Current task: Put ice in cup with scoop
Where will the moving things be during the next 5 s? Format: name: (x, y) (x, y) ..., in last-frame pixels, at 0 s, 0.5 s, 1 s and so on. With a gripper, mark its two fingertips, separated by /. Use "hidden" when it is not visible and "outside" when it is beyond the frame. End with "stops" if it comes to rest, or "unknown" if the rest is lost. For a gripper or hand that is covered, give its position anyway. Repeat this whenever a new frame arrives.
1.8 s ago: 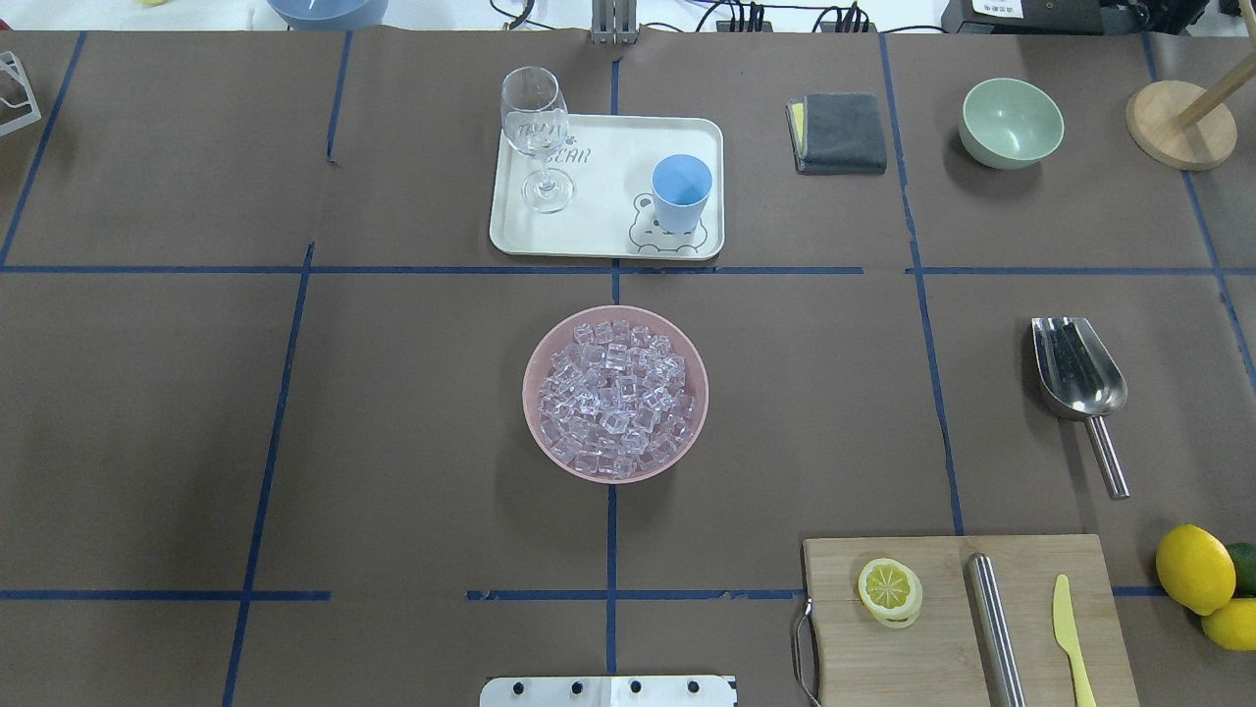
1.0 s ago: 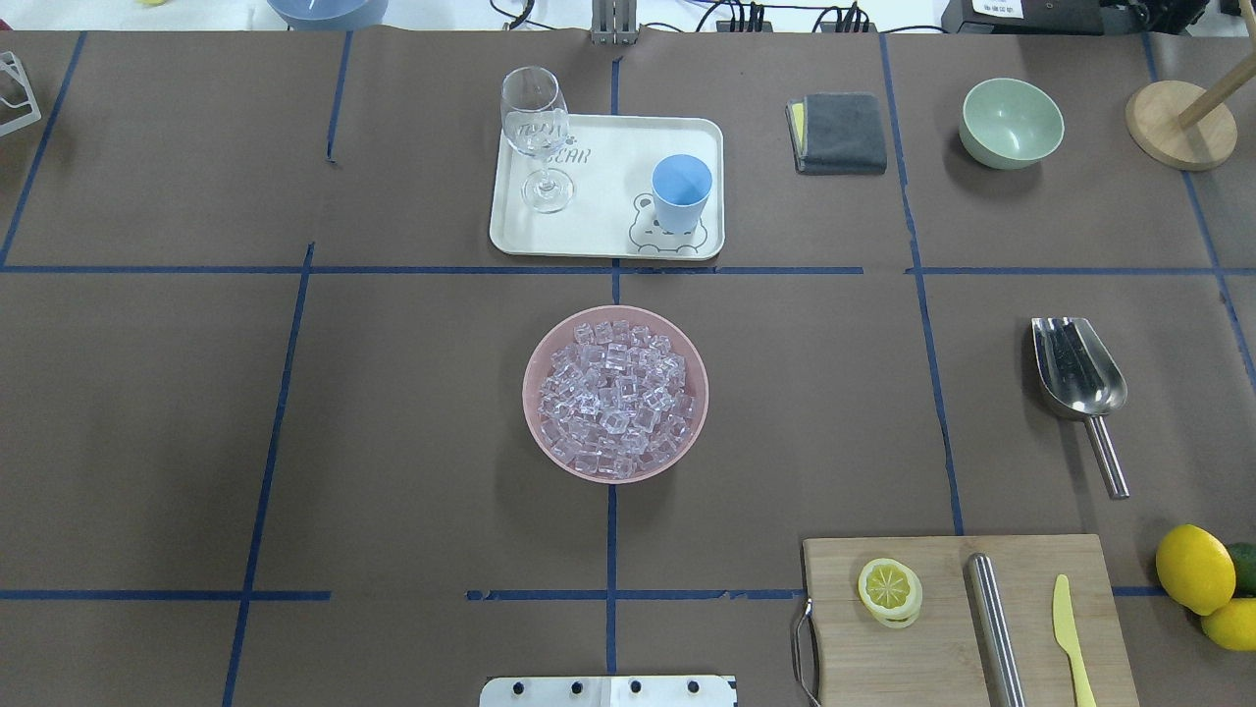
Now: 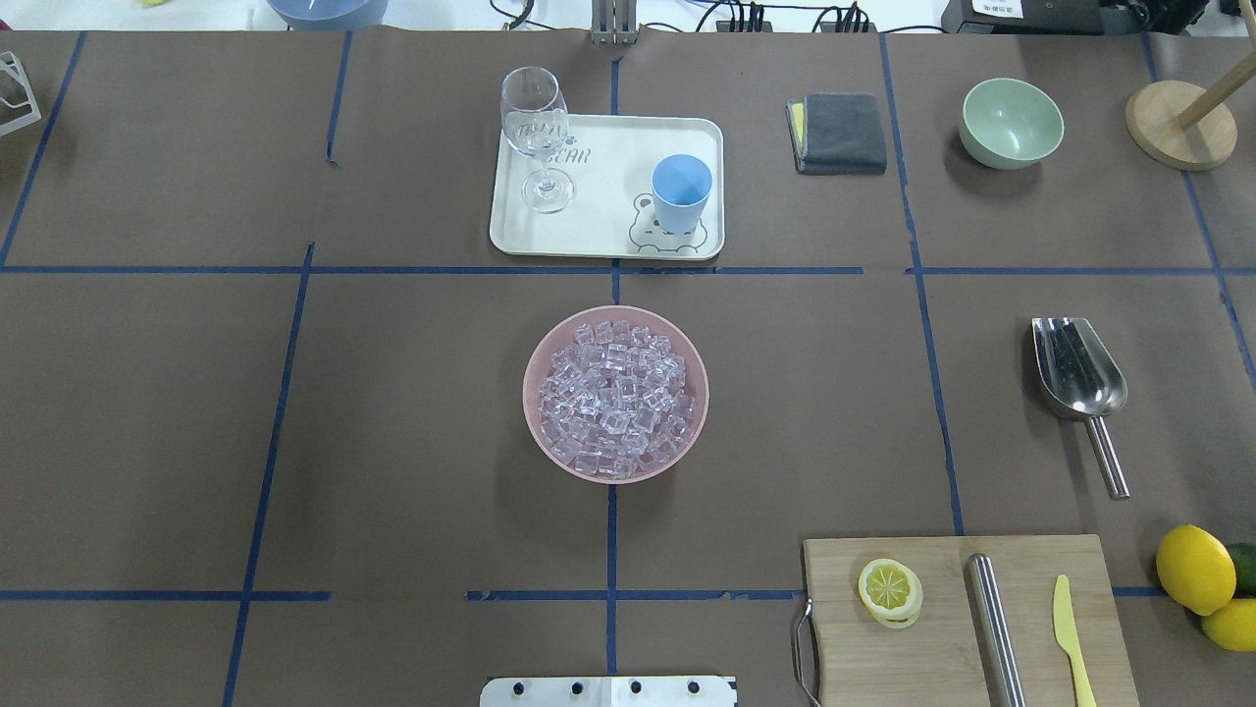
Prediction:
metal ice scoop: (1081, 385) (1081, 385) (1081, 385) (1081, 385) (1081, 385) (1081, 385) (1081, 385) (1081, 385) (1080, 375) (1081, 321) (1070, 290)
robot's left gripper: outside (66, 187)/(96, 247) (140, 169)/(175, 237) (217, 196)/(247, 264) (248, 207)/(276, 276) (271, 211)/(297, 280) (277, 207)/(303, 277) (282, 203)/(308, 273) (286, 200)/(312, 270) (291, 195)/(318, 265) (301, 192)/(329, 261)
robot's right gripper: outside outside (1209, 256)/outside (1146, 288)/(1223, 294) (1082, 364)/(1159, 372) (1077, 422)/(1155, 429) (1064, 454)/(1141, 457) (1059, 456)/(1116, 458) (1075, 455)/(1092, 455) (1070, 402)/(1088, 403) (1057, 373)/(1074, 368)

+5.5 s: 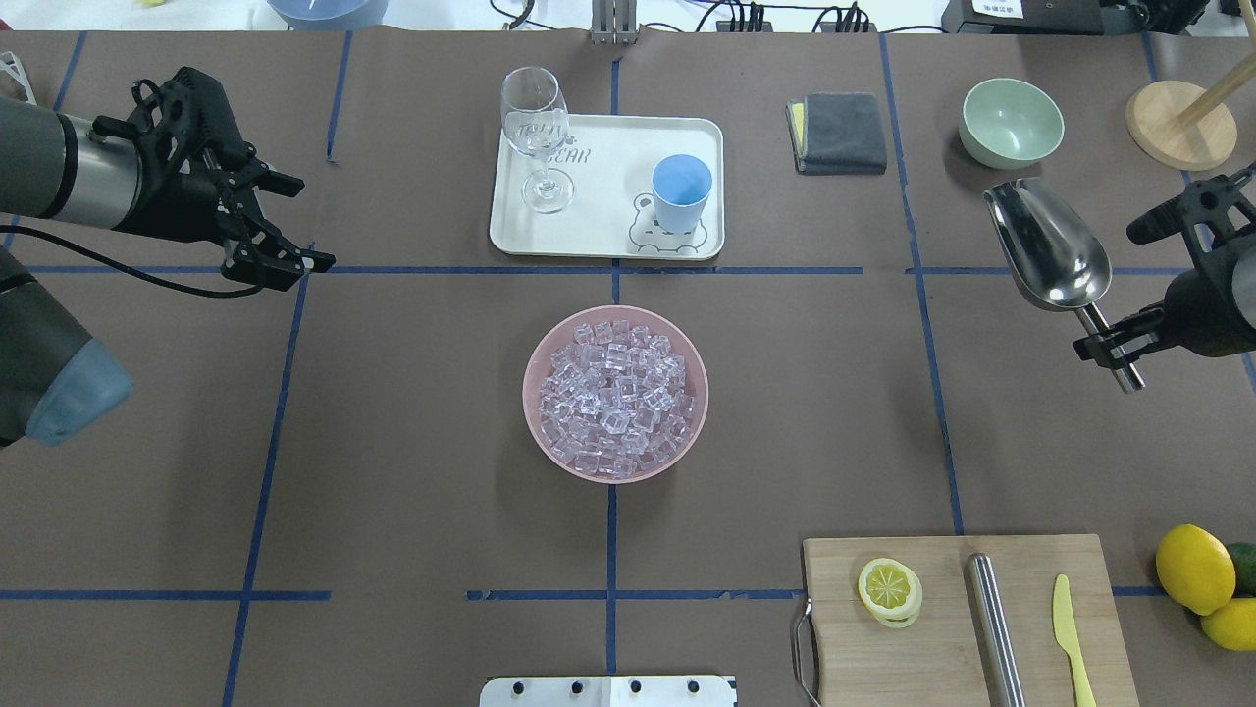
metal ice scoop: (1058, 261) (1047, 235) (1023, 231) (993, 236) (942, 258) (893, 294) (846, 324) (815, 340) (794, 345) (778, 329) hidden
robot's left gripper: (303, 193)/(330, 262) (304, 197)/(332, 267) (306, 199)/(333, 269) (327, 214)/(352, 284) (401, 275)/(419, 345) (458, 331)/(471, 401) (496, 364)/(501, 436) (511, 363)/(515, 433) stops
robot's right gripper: (1075, 353)/(1090, 345) (1077, 325)/(1091, 315) (1059, 318)/(1072, 306) (1068, 293)/(1078, 277) (1026, 306)/(1032, 287) (996, 322)/(998, 302) (942, 344)/(942, 323) (917, 354)/(916, 333) (884, 352)/(883, 331) (879, 322)/(877, 301) (859, 324)/(856, 303)

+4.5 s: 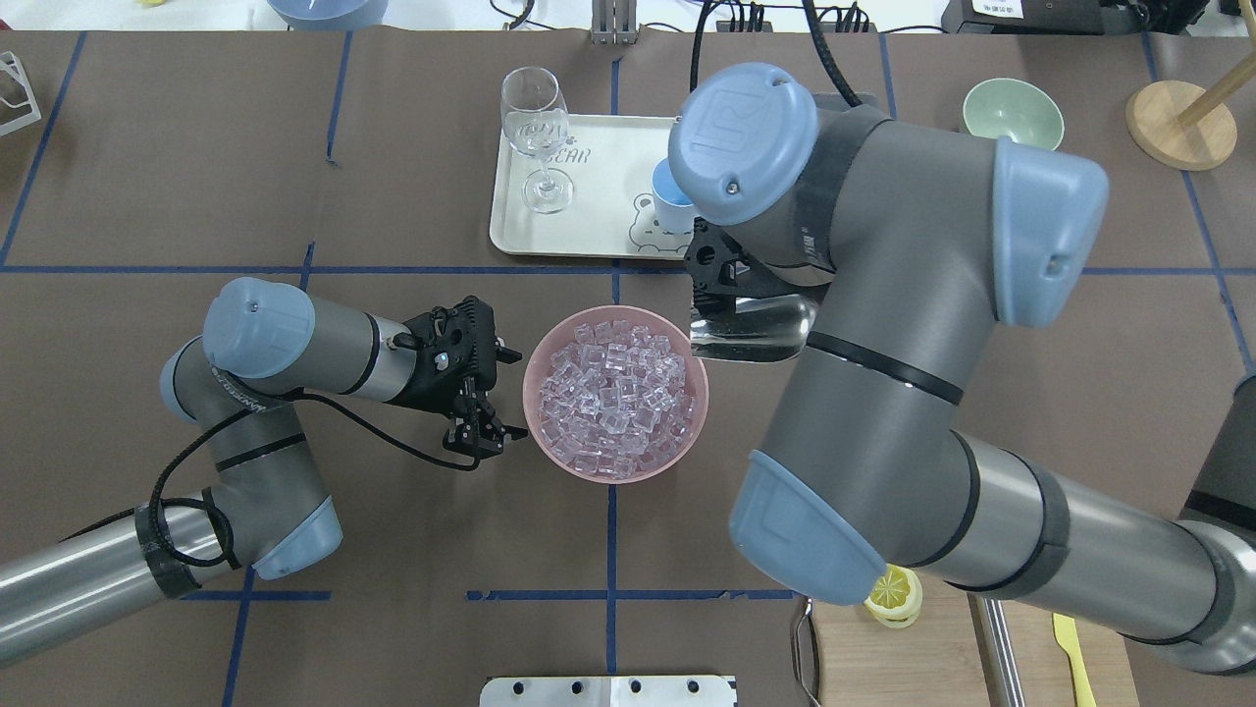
metal ice scoop: (777, 328) hidden hidden hidden (734, 366) (726, 373) (711, 375) (703, 379) (693, 381) (681, 383) (672, 386)
robot's right gripper: (878, 321)/(876, 300) (859, 325)/(856, 304) (856, 348)/(852, 327) (835, 359)/(831, 339) (830, 363)/(826, 343) (817, 372)/(812, 352) (807, 374)/(802, 354) (799, 378)/(794, 358) (791, 379)/(786, 359) (781, 379)/(776, 359) (769, 387)/(765, 368)

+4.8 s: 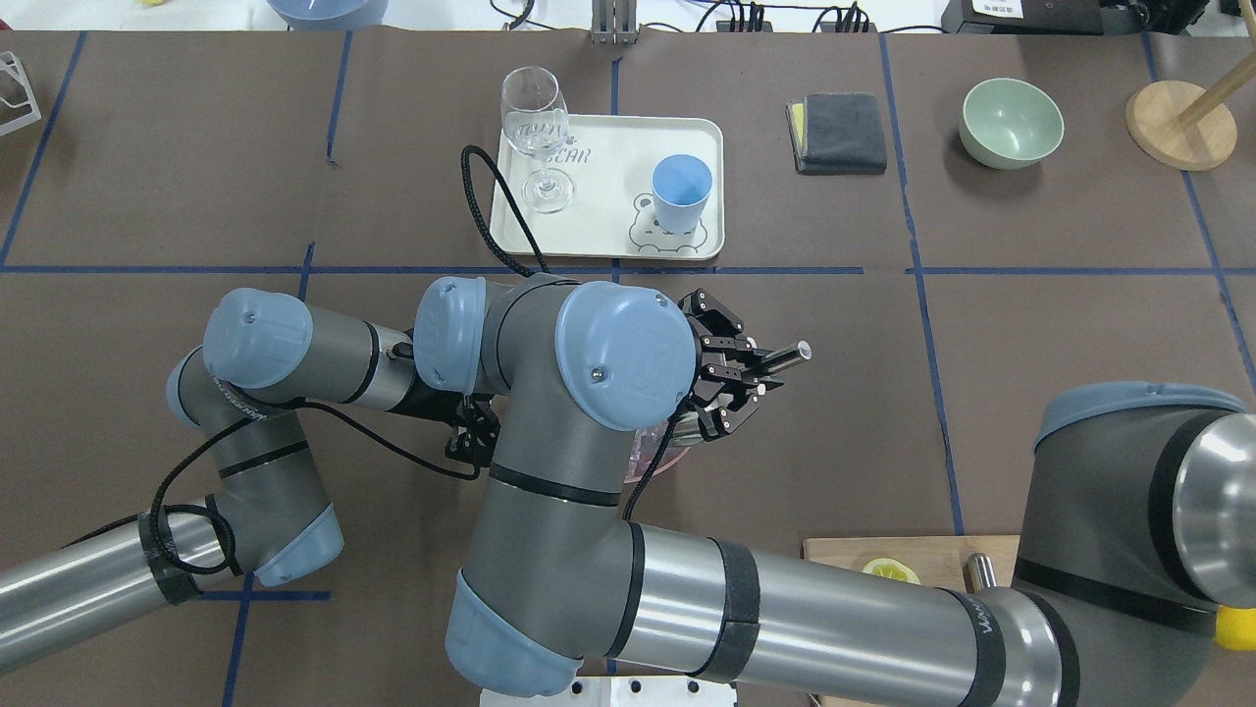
metal ice scoop: (677, 385) (665, 388) (653, 391) (656, 394) (665, 397) (673, 384) (667, 370) (663, 357) (664, 350) (671, 331) (705, 283)
pink bowl of ice: (612, 393) (610, 392) (608, 391) (611, 390) (623, 387) (638, 375) (630, 374) (619, 377) (612, 385) stops
clear ice cube: hidden hidden hidden hidden hidden hidden hidden (612, 353) (613, 346) (620, 327) (655, 275)
clear ice cube: hidden hidden hidden hidden hidden hidden hidden (634, 365) (636, 359) (644, 340) (681, 289)
robot's left gripper: (525, 369)/(528, 440) (524, 369)/(528, 440) (524, 370)/(527, 441) (524, 370)/(527, 441) (525, 369)/(528, 441) (526, 368)/(529, 440) (526, 366)/(530, 438) (526, 366)/(530, 438) (525, 365)/(529, 437) (512, 363)/(516, 436) (452, 322)/(463, 395)
robot's right gripper: (775, 383)/(771, 364) (757, 390)/(753, 371) (734, 390)/(730, 372) (730, 387)/(726, 369) (754, 388)/(751, 371) (753, 385)/(750, 368) (747, 377)/(745, 361) (745, 366)/(743, 349) (743, 370)/(741, 353) (747, 355)/(746, 338) (789, 322)/(789, 304)

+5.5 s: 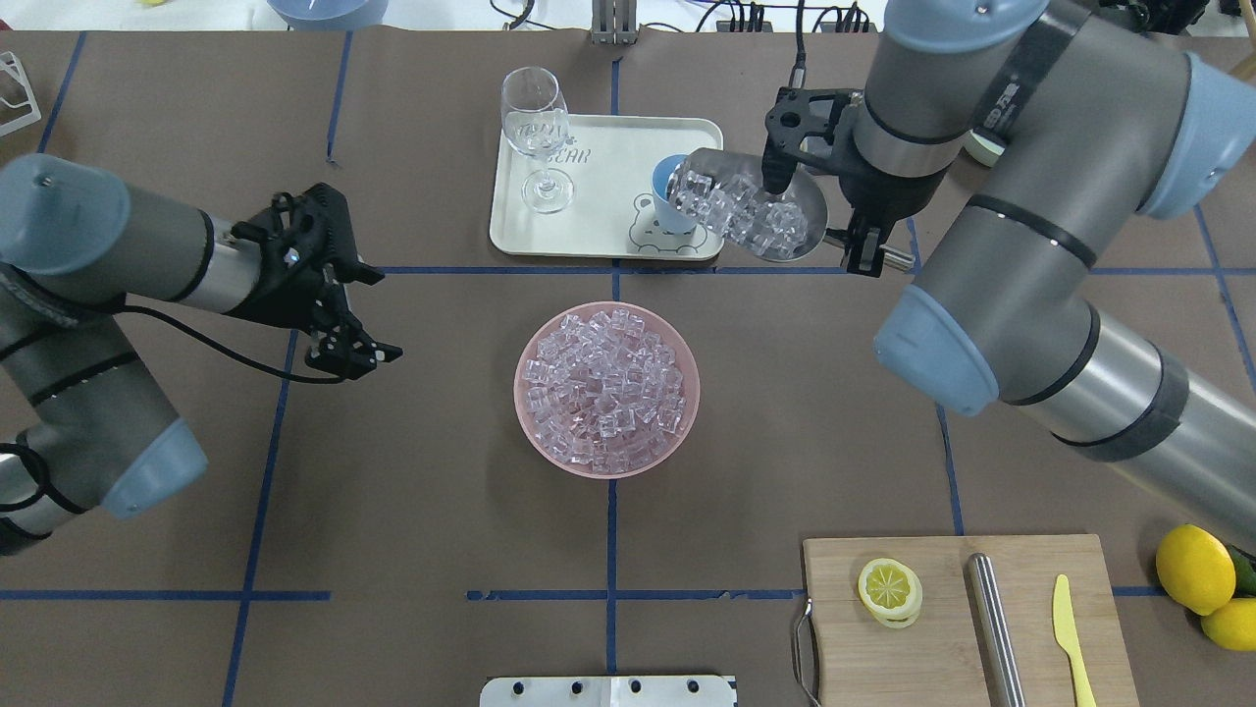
metal ice scoop: (765, 210) (810, 164) (789, 167) (755, 191) (746, 207) hidden hidden hidden hidden hidden hidden
clear ice cube: (718, 198) (768, 148) (749, 148) (716, 172) (706, 192) hidden hidden hidden hidden hidden hidden
clear ice cube: (744, 214) (792, 168) (771, 167) (738, 190) (727, 208) hidden hidden hidden hidden hidden hidden
robot's left gripper: (366, 274)/(382, 344) (285, 225)/(316, 286) (206, 195)/(248, 246) (153, 180)/(200, 226) (136, 186)/(184, 231) (129, 191)/(177, 236) (122, 192)/(171, 236) stops
robot's right gripper: (857, 262)/(860, 244) (888, 241)/(896, 224) (843, 221)/(855, 208) (807, 253)/(819, 241) (797, 285)/(809, 273) (804, 274)/(816, 262) (802, 253)/(814, 241) (819, 246)/(830, 233) (825, 237)/(836, 223) (828, 230)/(838, 216) (836, 224)/(846, 209)

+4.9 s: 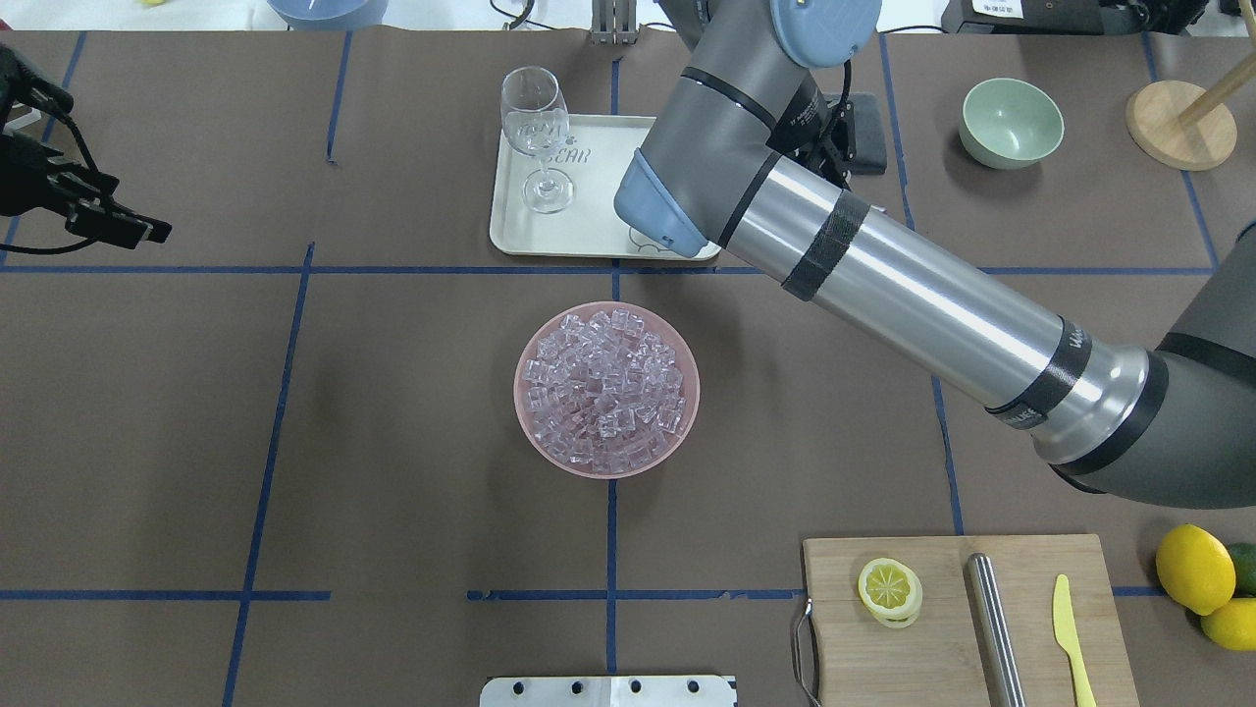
metal ice scoop: hidden (769, 179) (769, 174) (775, 168) (787, 161) (800, 152) (813, 144) (816, 141) (827, 138) (886, 135) (948, 111)
clear ice cube: hidden hidden hidden hidden hidden hidden (803, 336) (836, 346) stops
robot's left gripper: (117, 189)/(166, 233) (117, 189)/(166, 233) (116, 190)/(165, 234) (116, 190)/(165, 234) (108, 195)/(157, 239) (107, 202)/(155, 246) (106, 201)/(153, 244) (106, 202)/(153, 245) (97, 193)/(145, 236) (87, 184)/(136, 227) (81, 176)/(132, 219)
robot's right gripper: (835, 225)/(845, 210) (847, 219)/(856, 204) (851, 209)/(859, 193) (857, 198)/(864, 181) (867, 189)/(874, 172) (898, 170)/(903, 152) (922, 151)/(925, 133) (925, 147)/(927, 129) (930, 154)/(932, 135) (975, 170)/(979, 153) (1051, 160)/(1060, 144)

